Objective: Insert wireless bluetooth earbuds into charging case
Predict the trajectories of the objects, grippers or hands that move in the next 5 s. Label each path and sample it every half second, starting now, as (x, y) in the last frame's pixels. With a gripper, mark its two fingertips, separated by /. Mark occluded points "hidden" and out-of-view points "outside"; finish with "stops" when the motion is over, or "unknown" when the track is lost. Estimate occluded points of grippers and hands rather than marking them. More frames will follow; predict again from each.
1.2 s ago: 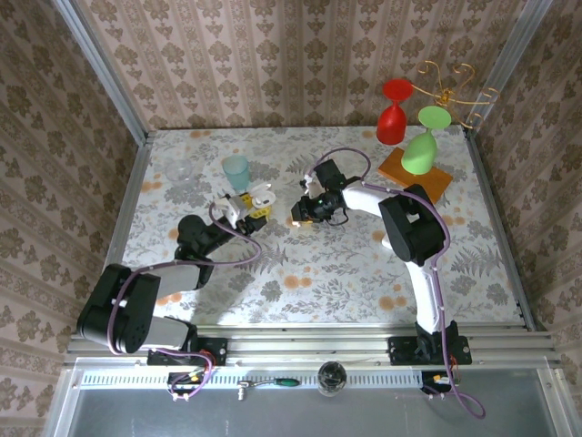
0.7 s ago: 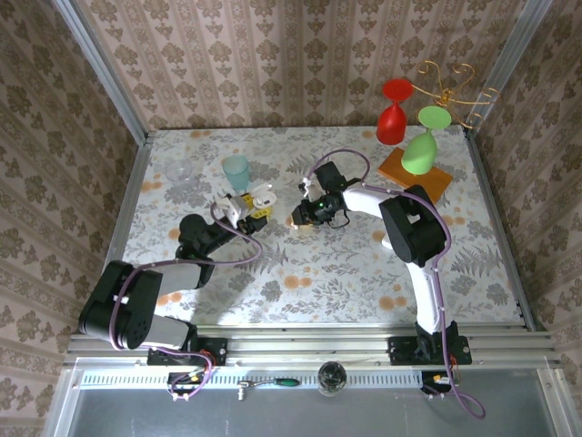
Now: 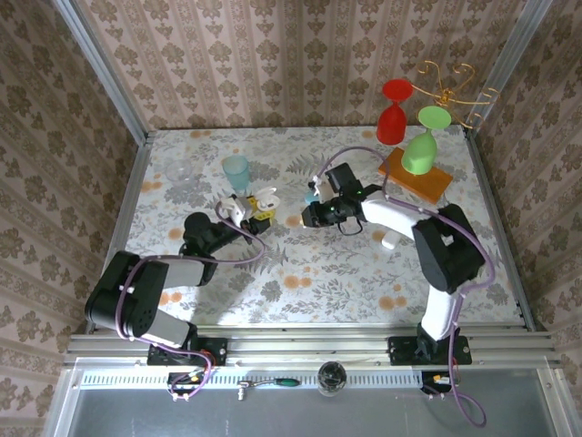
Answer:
white charging case: (267, 200) (273, 207) (273, 207) (274, 207) (274, 207) (274, 207) (276, 210) (277, 207) (284, 204) (292, 203) (318, 223)
white earbud: (303, 224) (286, 208) (282, 209) (278, 210) (276, 211) (276, 212) (278, 213) hidden hidden hidden hidden
robot's left gripper: (268, 199)/(274, 208) (275, 207)/(280, 216) (277, 210)/(282, 218) (278, 210)/(282, 219) (277, 208)/(281, 217) (276, 207)/(281, 217) (276, 206)/(281, 216) (278, 205)/(284, 215) (285, 200)/(290, 210) (280, 196)/(291, 215) (287, 211)/(299, 239)
robot's right gripper: (303, 219)/(307, 218) (290, 203)/(293, 201) (283, 203)/(286, 200) (282, 206)/(285, 203) (279, 206)/(283, 203) (280, 204)/(291, 195) (273, 194)/(289, 185) (287, 197)/(303, 196) (284, 202)/(288, 205) (296, 201)/(298, 203) (321, 218)/(324, 221)

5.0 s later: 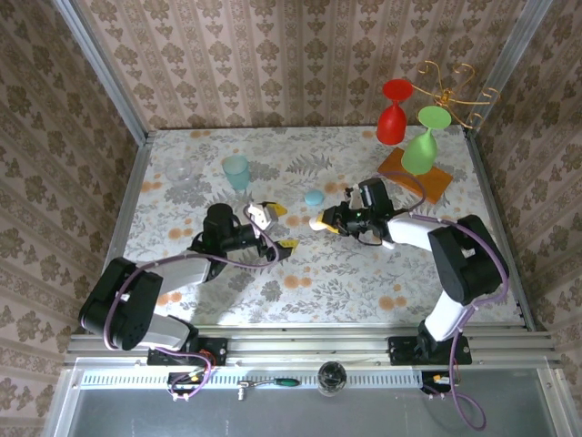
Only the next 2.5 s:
robot's left gripper: (287, 211)/(299, 239) (290, 219)/(299, 247) (233, 191)/(262, 212) (183, 209)/(216, 212) (178, 204)/(210, 205) (176, 208)/(207, 207)
robot's right gripper: (321, 219)/(324, 222) (322, 220)/(337, 229) (349, 199)/(379, 200) (392, 209)/(425, 209) (395, 203)/(426, 204) (385, 202)/(415, 200)

